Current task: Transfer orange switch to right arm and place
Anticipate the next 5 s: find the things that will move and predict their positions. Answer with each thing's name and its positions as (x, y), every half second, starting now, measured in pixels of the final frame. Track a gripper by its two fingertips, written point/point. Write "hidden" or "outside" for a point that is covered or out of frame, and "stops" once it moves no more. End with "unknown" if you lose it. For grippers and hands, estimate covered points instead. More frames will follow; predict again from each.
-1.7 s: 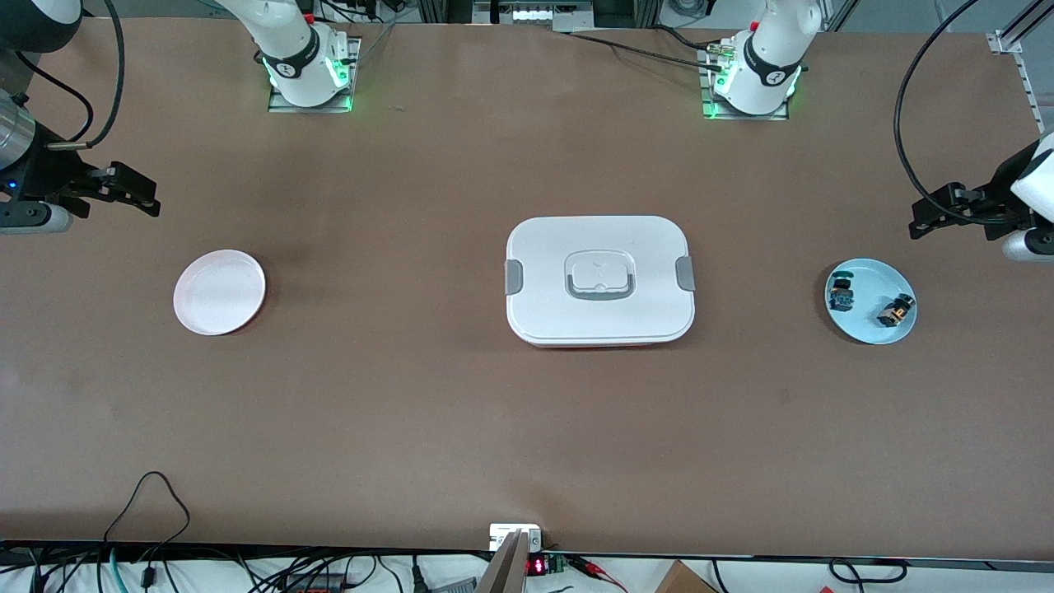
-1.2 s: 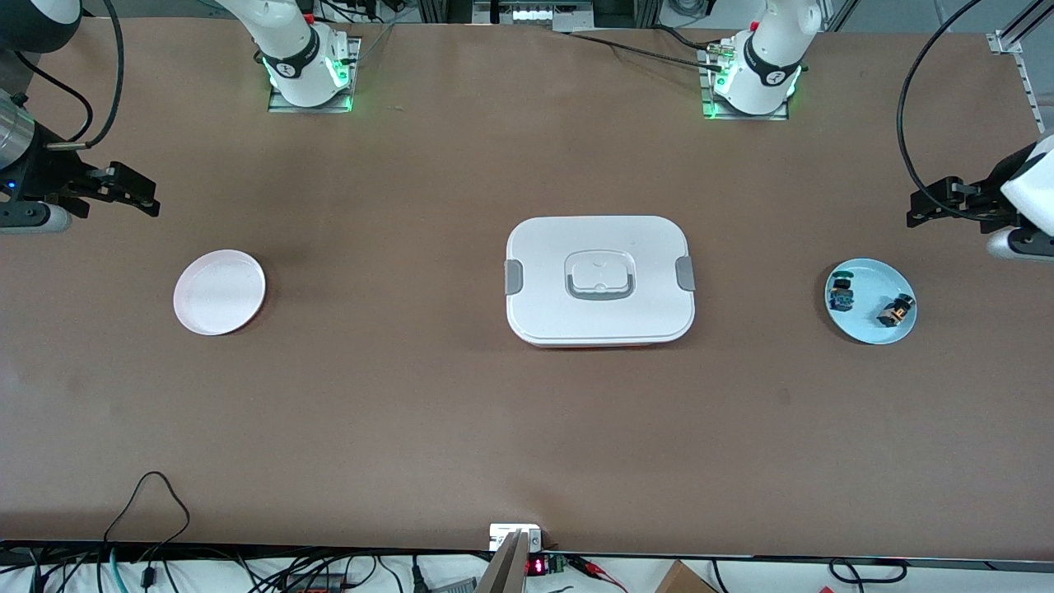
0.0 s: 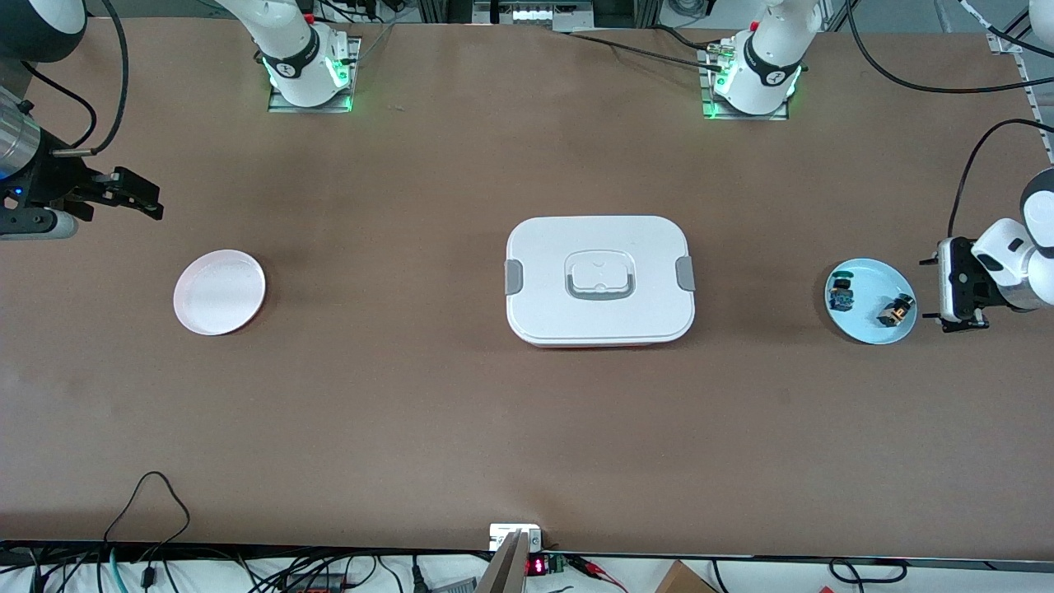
robot's left gripper: (924, 266)/(927, 315) (943, 287)/(932, 329) (939, 300)/(923, 337) (923, 304)/(904, 336) (913, 306)/(894, 337) (923, 302)/(904, 333) (916, 301)/(898, 331) (912, 302)/(894, 332) (908, 306)/(893, 331) (907, 308)/(894, 330) (915, 307)/(902, 330)
robot's right gripper: (94, 217)/(158, 216) (79, 215)/(143, 216) (75, 213)/(139, 214) (77, 213)/(141, 213) (82, 202)/(146, 203) stops

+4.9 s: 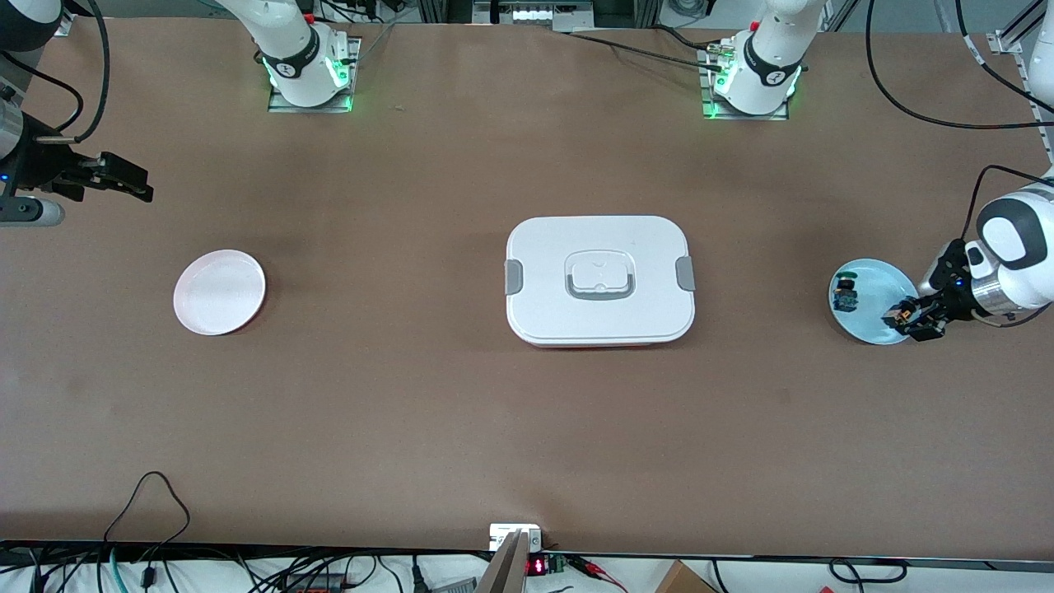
orange and black switch: (901, 313) (909, 307) (854, 298) (757, 299) (634, 287) (533, 282) (467, 262) (450, 256) stops
robot's left gripper: (913, 308)/(900, 331) (923, 297)/(914, 326) (874, 286)/(871, 321) (761, 278)/(757, 320) (629, 261)/(625, 311) (512, 259)/(517, 308) (468, 235)/(473, 285) (450, 229)/(457, 279) stops
robot's right gripper: (85, 197)/(148, 198) (90, 198)/(153, 198) (130, 195)/(183, 189) (228, 184)/(262, 165) (306, 204)/(319, 188) (369, 207)/(361, 201) (386, 221)/(370, 226) (423, 231)/(404, 238) (442, 239)/(425, 245) (457, 240)/(439, 246) (464, 243)/(447, 250)

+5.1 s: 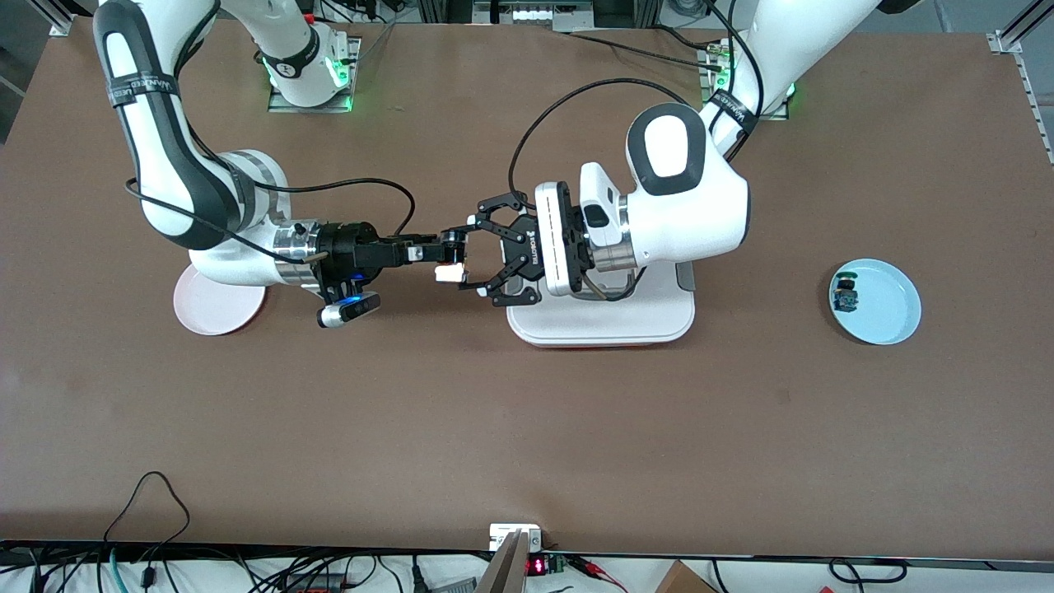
orange and black switch: (451, 262) (451, 262) (448, 262) (451, 264) (447, 268) (424, 273) (367, 269) (311, 266) (270, 274) (236, 285) (213, 292)
robot's left gripper: (453, 235)/(460, 285) (452, 235)/(460, 285) (450, 234)/(458, 284) (453, 234)/(462, 290) (560, 293)/(574, 363) (787, 348)/(804, 417) (948, 360)/(982, 423) (1050, 338)/outside (1029, 239)/outside (923, 201)/(998, 235) (874, 172)/(950, 195)
robot's right gripper: (464, 244)/(446, 251) (465, 246)/(448, 253) (466, 252)/(458, 251) (467, 254)/(460, 253) (469, 257)/(462, 257) (440, 266)/(436, 265) (381, 255)/(383, 253) (309, 259)/(320, 252) (249, 278)/(261, 266) (205, 293)/(214, 278) (201, 302)/(205, 286)

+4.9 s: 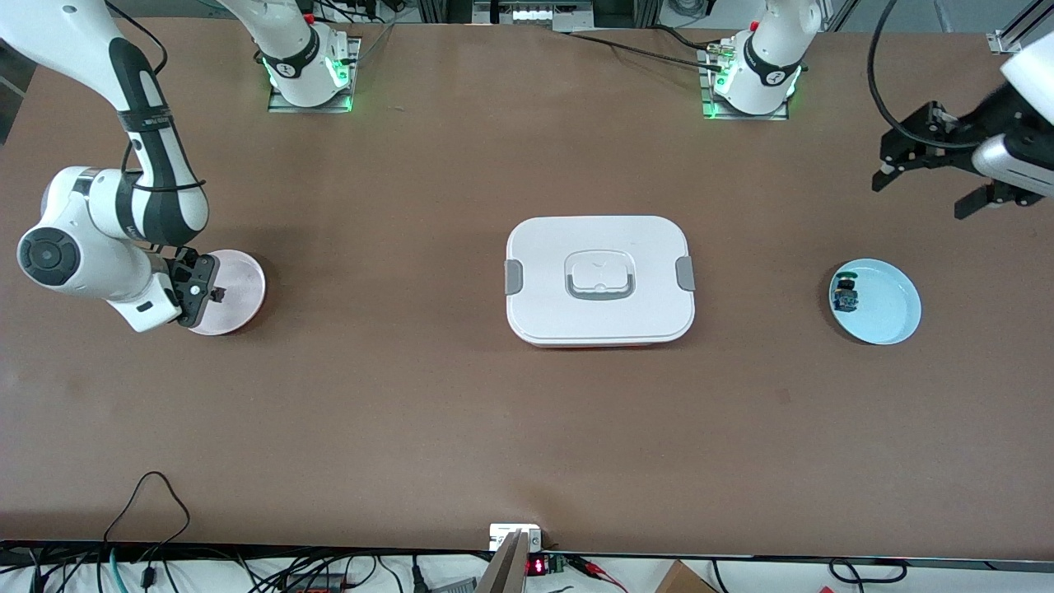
robot's left gripper: (877, 185)/(952, 210) (887, 168)/(959, 183) (884, 176)/(954, 179) (876, 181)/(944, 181) (887, 185)/(957, 183) (891, 191)/(963, 188) stops
robot's right gripper: (198, 299)/(203, 284) (206, 306)/(208, 291) (213, 297)/(215, 282) (218, 298)/(220, 283) (212, 306)/(218, 275) (185, 310)/(201, 268) (174, 290)/(203, 249) (164, 255)/(209, 227) (149, 217)/(199, 201) (80, 247)/(145, 241) (100, 234)/(161, 232)

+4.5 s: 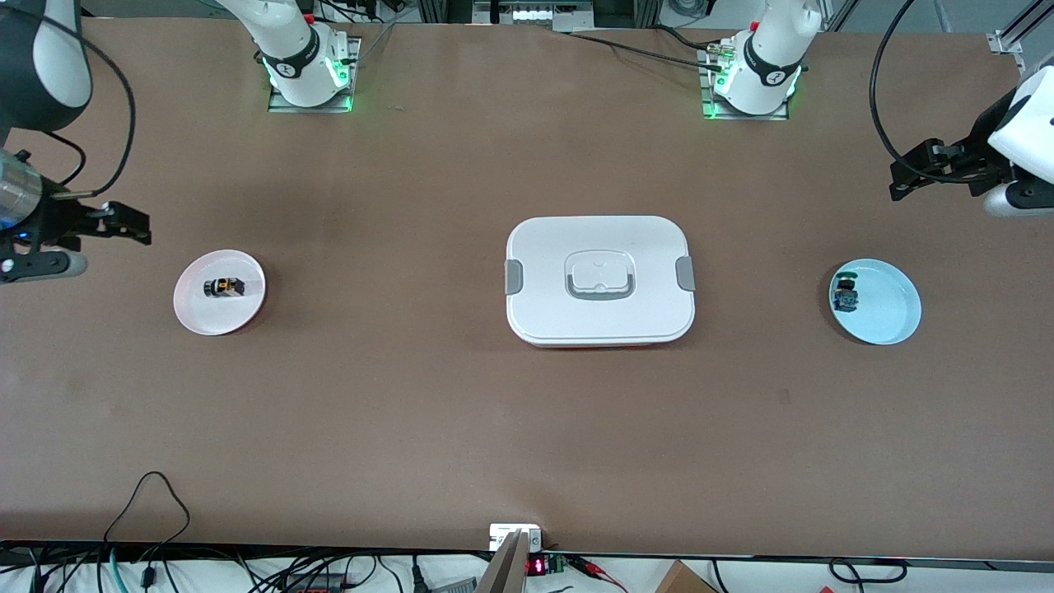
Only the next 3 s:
robot's right gripper: (84, 244)/(148, 238) (99, 235)/(160, 233) (91, 198)/(150, 199) (86, 213)/(148, 212) (98, 229)/(162, 229) (92, 226)/(156, 227) (77, 207)/(141, 209)

